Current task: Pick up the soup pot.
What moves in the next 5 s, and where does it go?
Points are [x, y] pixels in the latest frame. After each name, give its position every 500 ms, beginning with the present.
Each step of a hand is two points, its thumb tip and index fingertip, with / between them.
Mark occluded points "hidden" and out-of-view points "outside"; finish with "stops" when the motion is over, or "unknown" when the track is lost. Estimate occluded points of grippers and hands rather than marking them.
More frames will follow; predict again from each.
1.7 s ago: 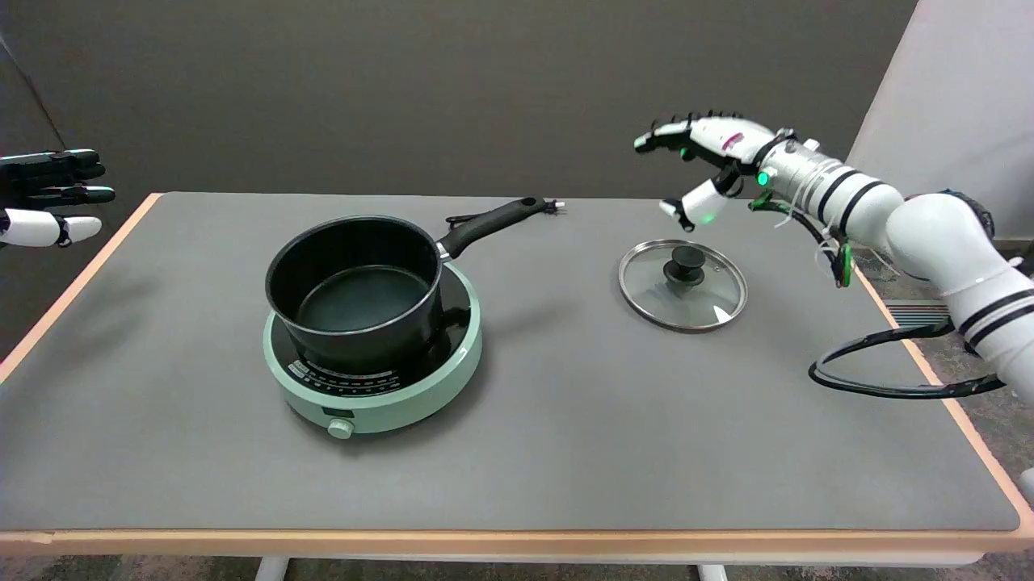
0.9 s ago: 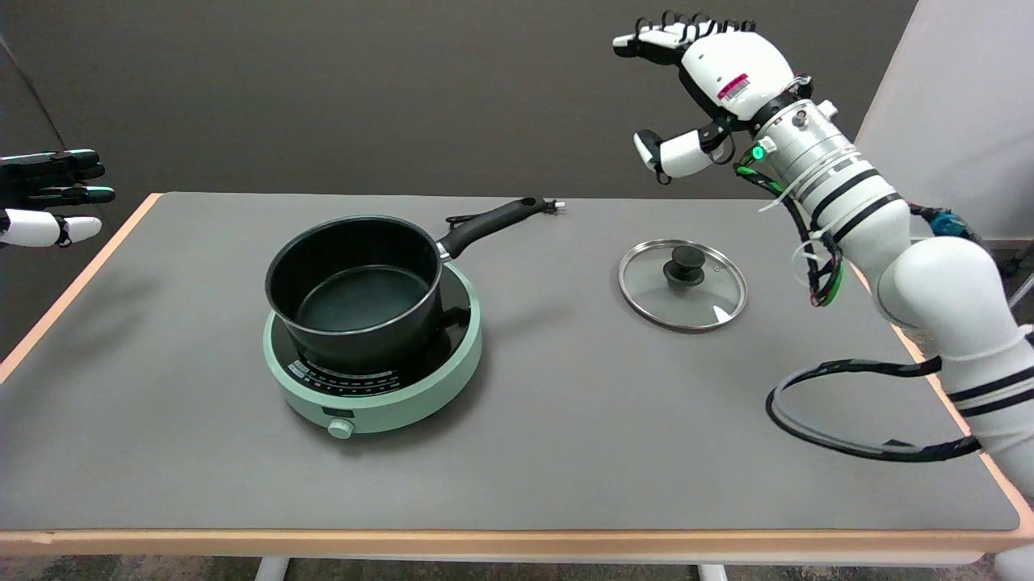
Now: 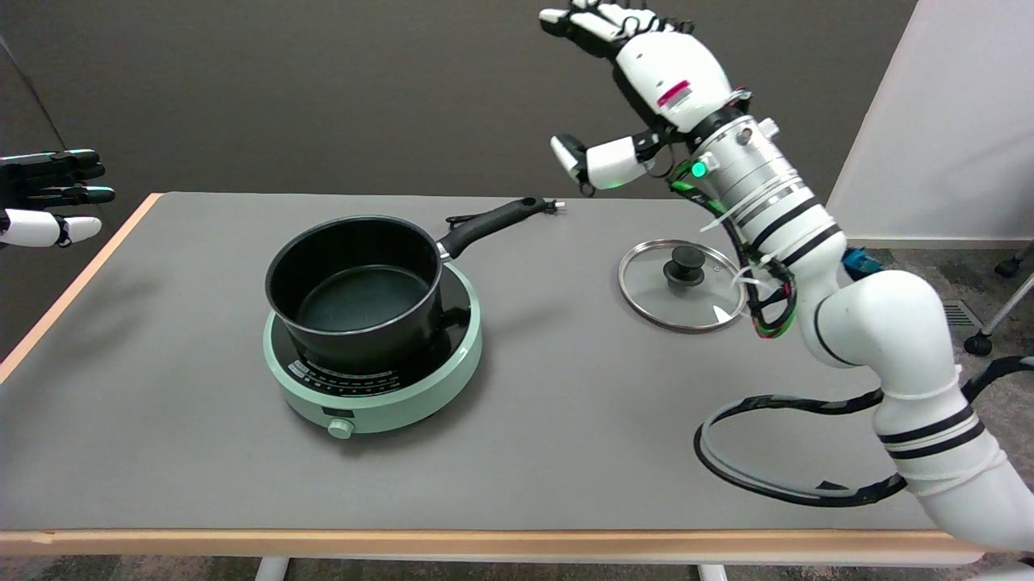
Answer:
right robot hand: [554, 140]/[541, 19] [517, 182]/[488, 65] [485, 216]/[448, 100] [477, 257]/[437, 100] [495, 314]/[427, 85] [520, 313]/[422, 113] [520, 310]/[432, 160] [517, 316]/[441, 179] [514, 315]/[444, 186] [514, 305]/[446, 190] [514, 300]/[460, 211]

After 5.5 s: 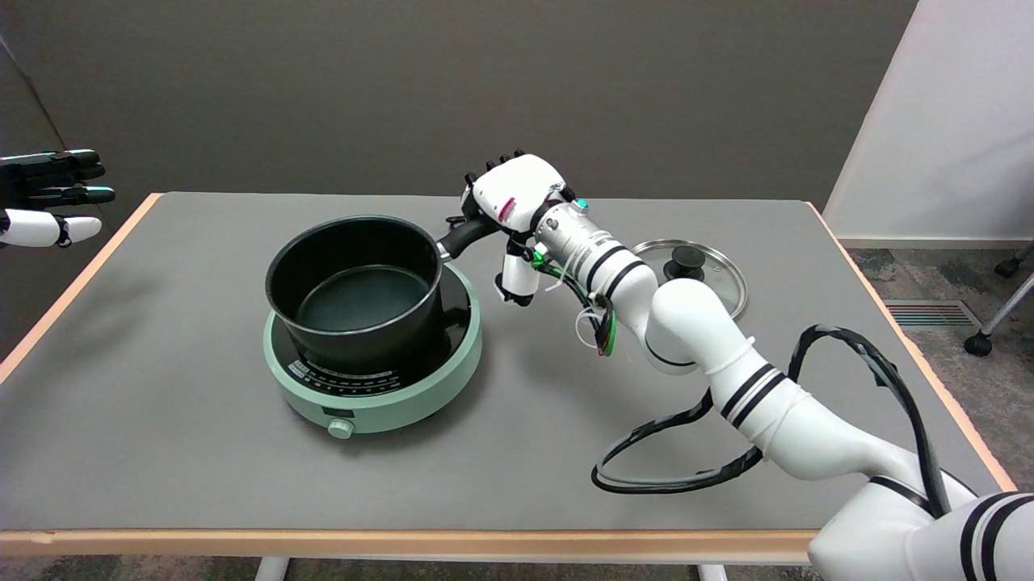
right robot hand: [504, 295]/[467, 221] [485, 266]/[478, 232] [478, 257]/[477, 236] [485, 278]/[469, 236] [489, 295]/[462, 237] [487, 298]/[460, 240] [485, 299]/[464, 244] [483, 292]/[472, 246] [482, 280]/[475, 245] [481, 269]/[479, 243] [481, 261]/[482, 242]

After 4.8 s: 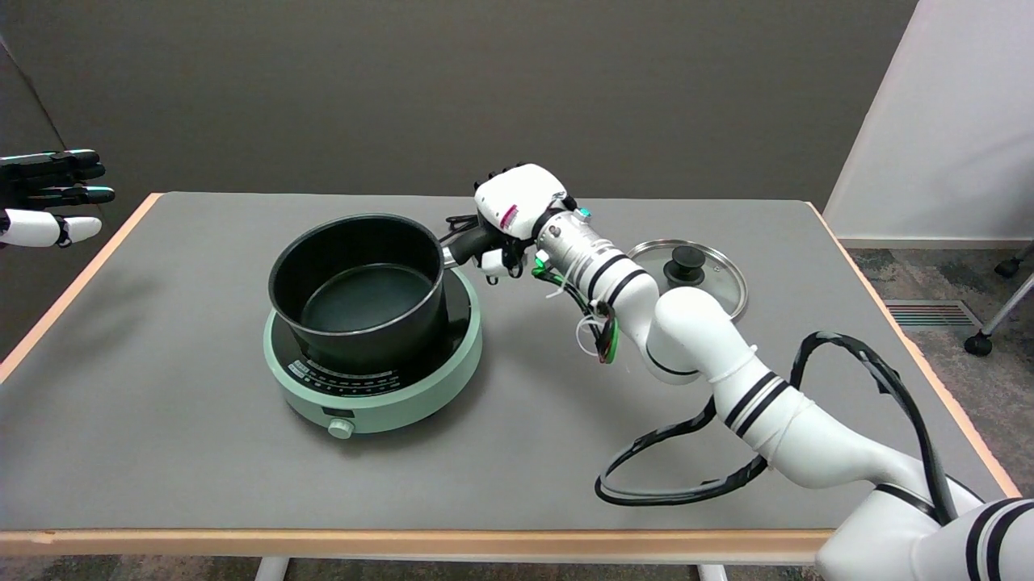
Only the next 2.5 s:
black soup pot: [365, 289] [366, 290] [367, 290] [381, 277] [419, 239] [480, 218]
right robot hand: [480, 261]/[481, 242] [483, 261]/[483, 242] [486, 260]/[485, 242] [501, 243]/[497, 224] [541, 217]/[543, 195] [596, 208]/[604, 187]

